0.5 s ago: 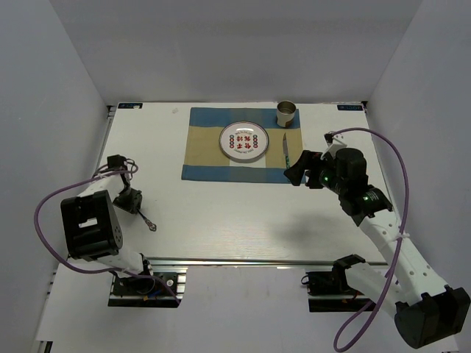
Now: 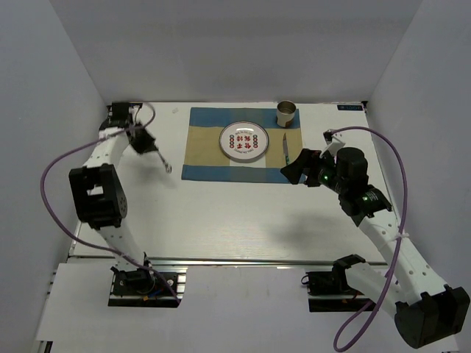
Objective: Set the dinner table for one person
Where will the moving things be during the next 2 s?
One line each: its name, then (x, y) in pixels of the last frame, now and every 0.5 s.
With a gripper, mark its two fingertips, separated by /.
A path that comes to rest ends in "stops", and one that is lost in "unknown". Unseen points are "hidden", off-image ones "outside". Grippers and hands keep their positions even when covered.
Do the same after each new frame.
metal fork: (159, 154) (199, 153) (200, 155) stops
robot's left gripper: (157, 150)/(157, 150) (202, 143)/(202, 143) (202, 149)/(202, 149) (202, 153)/(202, 153) (194, 155)/(209, 153)

